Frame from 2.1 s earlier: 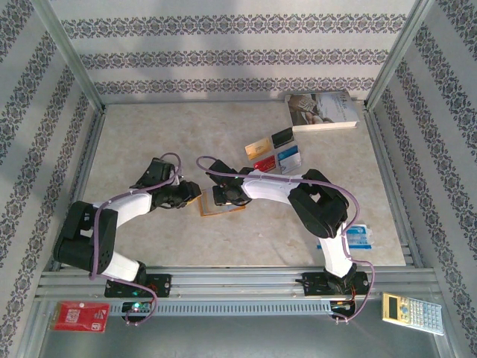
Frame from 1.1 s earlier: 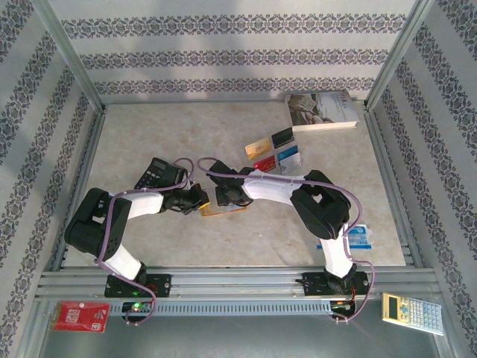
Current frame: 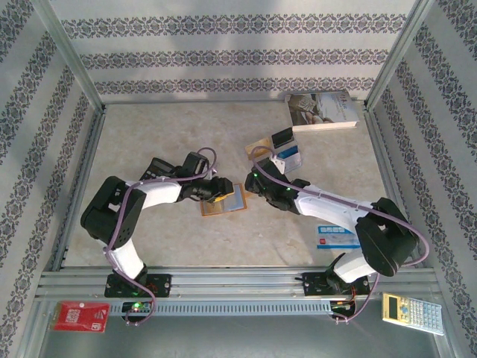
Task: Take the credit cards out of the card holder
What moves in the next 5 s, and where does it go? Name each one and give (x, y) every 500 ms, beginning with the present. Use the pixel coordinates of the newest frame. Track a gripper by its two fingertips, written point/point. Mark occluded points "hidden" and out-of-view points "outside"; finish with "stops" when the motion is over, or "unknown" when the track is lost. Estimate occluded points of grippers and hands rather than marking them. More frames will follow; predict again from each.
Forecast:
robot's left gripper: (228, 195)/(235, 191) (231, 192)/(239, 188) (203, 180)/(214, 174) (197, 192)/(208, 187) (202, 199)/(206, 197) stops
robot's right gripper: (251, 180)/(266, 185) (246, 179)/(262, 184) (230, 185)/(239, 187) (226, 193)/(237, 197) (227, 191)/(234, 194) (219, 196)/(223, 197) (219, 198)/(222, 199) (218, 200)/(221, 201) (217, 201)/(220, 202) (218, 200)/(219, 201) (222, 200)/(222, 200)

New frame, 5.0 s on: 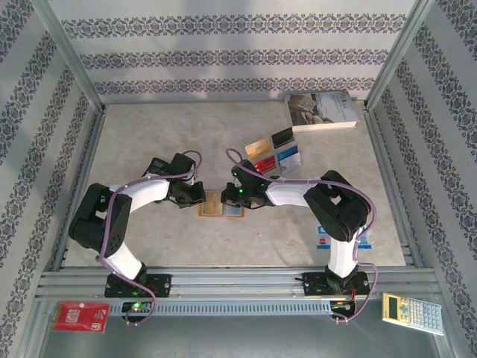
gold credit card: (212, 203) (215, 202) (215, 201) (216, 201) (232, 193) (237, 172) (237, 152) (235, 150) (233, 149) (237, 146) (250, 143)
robot's left gripper: (204, 201)/(205, 200) (208, 198)/(208, 198) (210, 201)/(210, 201) (210, 201)/(210, 201) (208, 199)/(210, 198) (204, 170)/(217, 163) (222, 165)/(232, 158) (230, 158)/(234, 155) (232, 153)/(232, 153) (232, 152)/(232, 152) (247, 147)/(247, 147)
robot's right gripper: (222, 200)/(222, 200) (223, 200)/(224, 200) (220, 197)/(222, 198) (221, 198)/(222, 198) (237, 192)/(237, 192) (249, 165)/(249, 165) (243, 150)/(243, 150) (242, 148)/(242, 148) (242, 147)/(242, 148) (261, 150)/(270, 157) (292, 158)/(309, 169)

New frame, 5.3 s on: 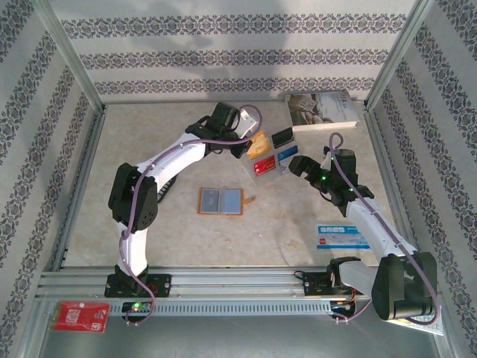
robot's left gripper: (250, 144)/(250, 144) (252, 145)/(252, 145) (252, 147)/(254, 149) (245, 138)/(254, 147) (203, 151)/(225, 159) (157, 161)/(183, 156) (146, 171)/(170, 162) (147, 174)/(171, 165) (149, 178)/(173, 169) (164, 182)/(182, 175) (190, 192)/(194, 190)
robot's right gripper: (292, 163)/(310, 174) (292, 164)/(310, 175) (293, 164)/(310, 176) (292, 165)/(309, 177) (264, 175)/(284, 182) (218, 190)/(242, 189) (205, 198)/(225, 194) (206, 203)/(225, 198) (209, 202)/(223, 198) (214, 200)/(224, 198) (215, 199)/(224, 198)

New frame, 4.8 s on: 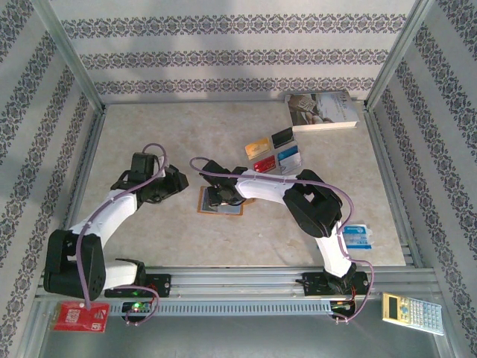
orange card holder: (221, 201) (221, 201) (230, 200) (240, 199) (242, 199) (242, 199) (241, 199) (240, 199) (233, 200) stops
black credit card: (210, 200) (210, 200) (220, 199) (230, 197) (232, 197) (232, 197) (232, 197) (231, 197) (223, 200) (218, 202) (218, 202)
robot's left gripper: (181, 186)/(189, 182) (201, 200)/(203, 199) (202, 203)/(203, 203) (201, 203)/(201, 203) (201, 199)/(202, 198) (221, 196)/(222, 196) (229, 200)/(230, 200) (227, 200)/(228, 200) (220, 204)/(221, 204) (211, 202)/(213, 201) (213, 198)/(215, 198)
robot's right gripper: (215, 199)/(224, 198) (215, 199)/(224, 198) (215, 199)/(225, 197) (236, 197)/(249, 196) (244, 195)/(252, 195) (247, 197)/(253, 197) (254, 198)/(260, 198) (265, 197)/(272, 198) (251, 194)/(258, 197) (238, 191)/(246, 193) (225, 195)/(230, 196)

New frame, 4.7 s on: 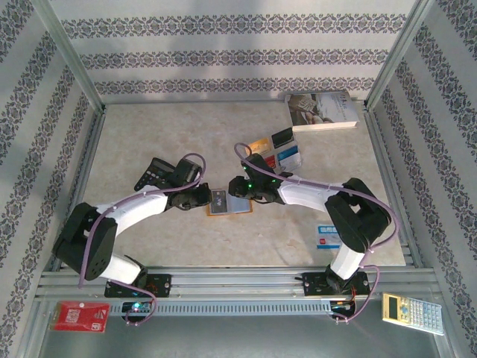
black credit card: (218, 201) (218, 202) (218, 201) (218, 201) (218, 200) (219, 199) (221, 200) (221, 199) (226, 195) (245, 185) (272, 172)
robot's left gripper: (210, 198)/(211, 198) (213, 198)/(215, 198) (211, 199)/(213, 199) (212, 199)/(213, 198) (212, 198)/(213, 198) (211, 198)/(213, 197) (211, 198)/(213, 197) (215, 199)/(216, 199) (214, 199)/(216, 198) (208, 192)/(216, 190) (176, 176)/(201, 175)
robot's right gripper: (230, 189)/(236, 190) (224, 196)/(227, 196) (224, 197)/(227, 197) (223, 198)/(226, 198) (223, 196)/(225, 197) (225, 196)/(225, 196) (228, 196)/(229, 196) (224, 195)/(226, 196) (223, 194)/(223, 194) (237, 179)/(238, 179) (268, 167)/(269, 167)

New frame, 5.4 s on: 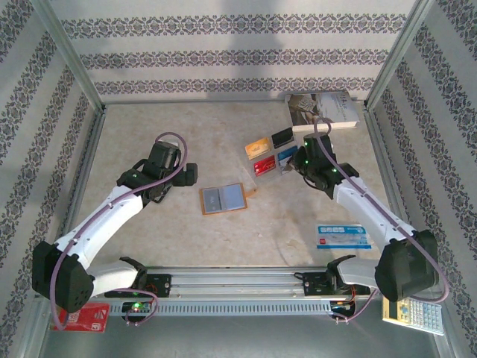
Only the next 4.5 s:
black credit card: (294, 162) (282, 137) stops
robot's left gripper: (163, 169)/(191, 170) (160, 168)/(188, 169) (158, 169)/(186, 169) (157, 169)/(185, 169) (156, 170)/(184, 169) (156, 170)/(184, 170) (156, 170)/(184, 170) (159, 176)/(186, 174) (159, 195)/(184, 188) (154, 193)/(177, 183)
robot's right gripper: (296, 158)/(296, 158) (291, 132)/(291, 132) (291, 128)/(291, 128) (289, 134)/(289, 135) (287, 135)/(287, 135) (286, 133)/(287, 136) (283, 126)/(287, 133) (270, 141)/(288, 152) (222, 187)/(245, 183) (206, 201)/(226, 194)

